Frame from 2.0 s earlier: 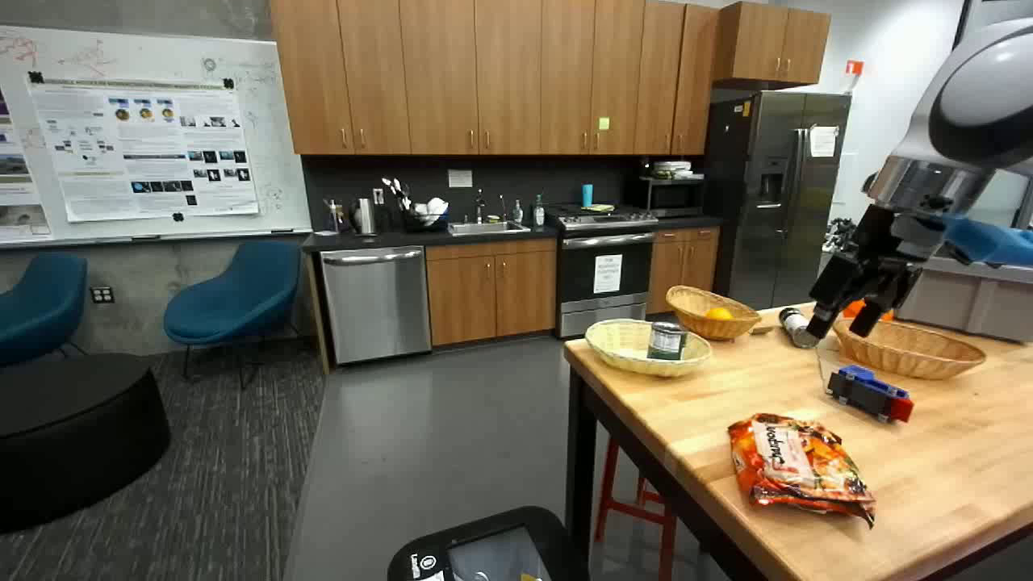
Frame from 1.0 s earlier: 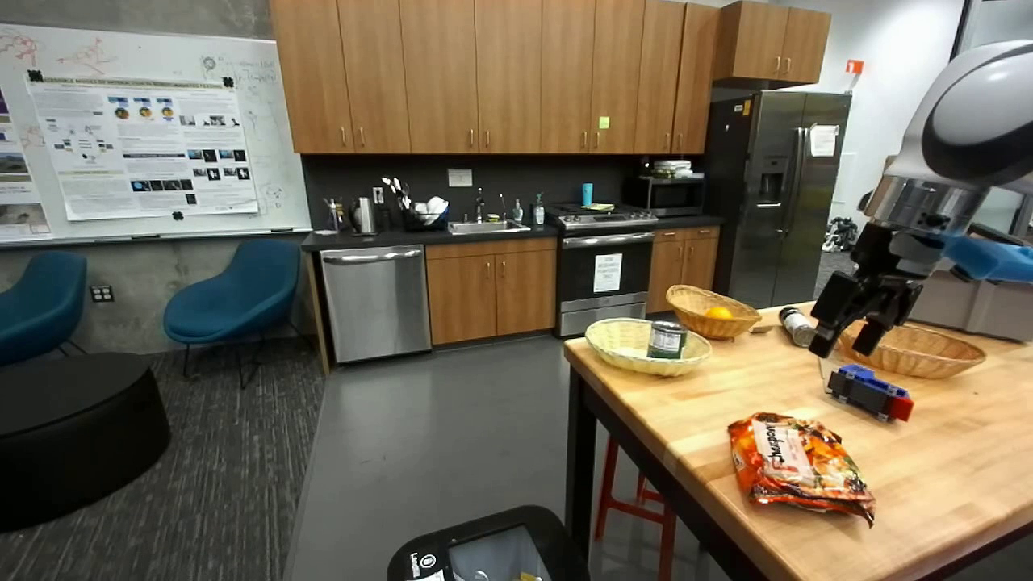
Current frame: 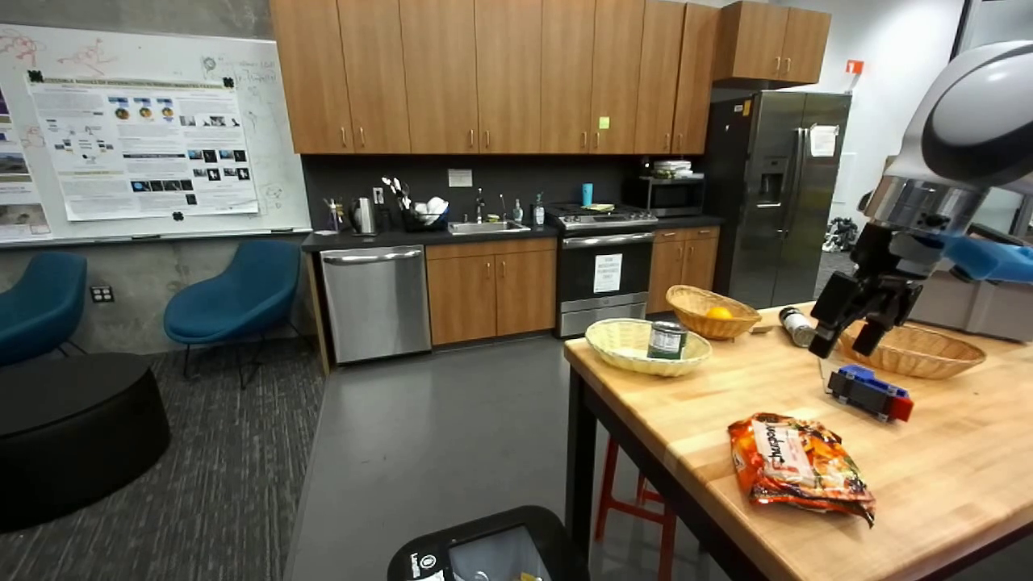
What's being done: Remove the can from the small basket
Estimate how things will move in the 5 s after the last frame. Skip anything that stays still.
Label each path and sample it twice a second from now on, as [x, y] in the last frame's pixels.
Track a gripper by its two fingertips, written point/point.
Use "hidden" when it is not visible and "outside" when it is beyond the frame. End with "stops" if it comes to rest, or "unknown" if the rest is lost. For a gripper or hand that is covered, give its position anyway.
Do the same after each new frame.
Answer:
gripper: [858, 355]/[818, 357] [857, 353]/[818, 355] [830, 324]/[792, 329] [757, 295]/[724, 305] [690, 281]/[658, 286] [701, 296]/[670, 303] [695, 300]/[665, 308] [670, 305]/[638, 308] [678, 324]/[646, 327] [696, 332]/[666, 340] [695, 334]/[665, 343]

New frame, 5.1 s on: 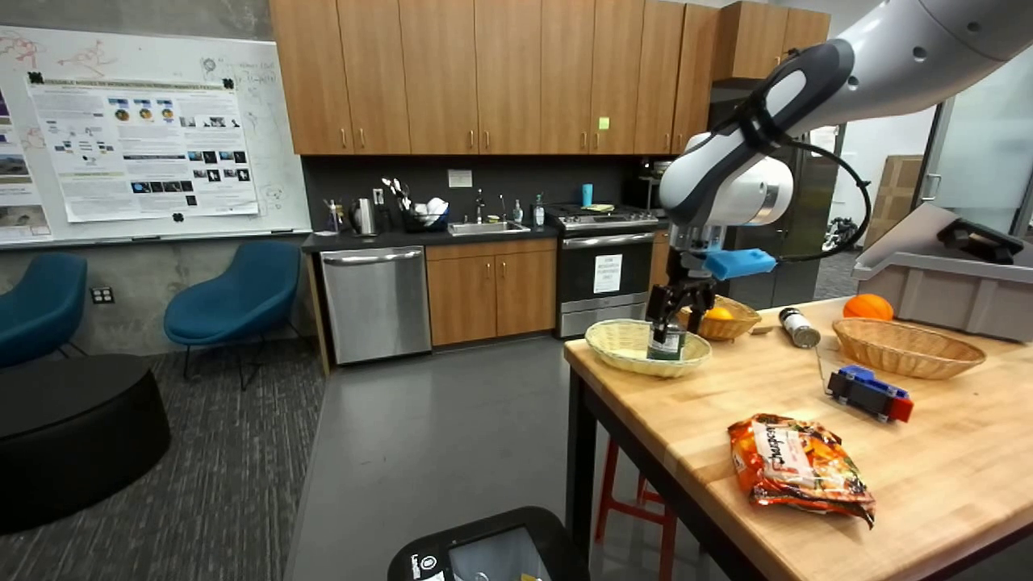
dark green tin can: [665, 342] [663, 341] [662, 341] [662, 336] [661, 326] [676, 325] [714, 352] [742, 373] [754, 369] [766, 366] [784, 388]
pale yellow wicker basket: [647, 347] [647, 347] [647, 347] [647, 347] [647, 347] [651, 346] [675, 345] [712, 354] [713, 358] [715, 362] [719, 364]
gripper: [691, 334]/[661, 343] [682, 334]/[652, 342] [678, 341]/[648, 350] [673, 342]/[652, 350] [666, 321]/[646, 330] [685, 321]/[662, 329] [726, 351]/[700, 359] [752, 371]/[722, 378] [744, 325]/[714, 331] [769, 343]/[737, 350] [799, 387]/[764, 394]

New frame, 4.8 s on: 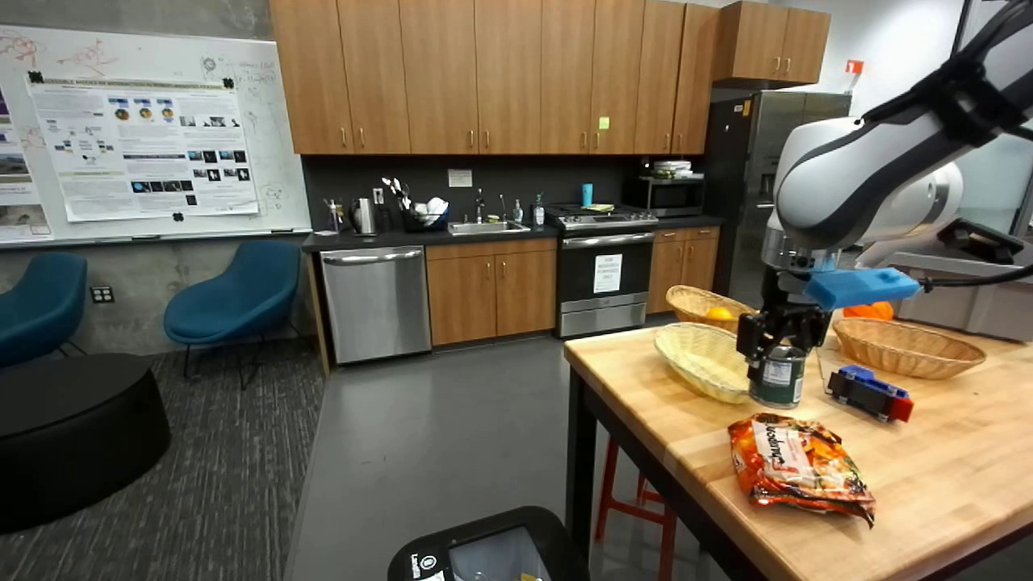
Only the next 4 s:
dark green tin can: [778, 378] [793, 402] [793, 402] [831, 400] [851, 401] [842, 406] [833, 410] stops
gripper: [789, 374]/[755, 381] [808, 399]/[771, 406] [808, 399]/[771, 406] [845, 398]/[803, 398] [882, 408]/[836, 405] [856, 409]/[813, 408] [846, 414]/[804, 414] [851, 407]/[795, 407] [839, 390]/[786, 393]

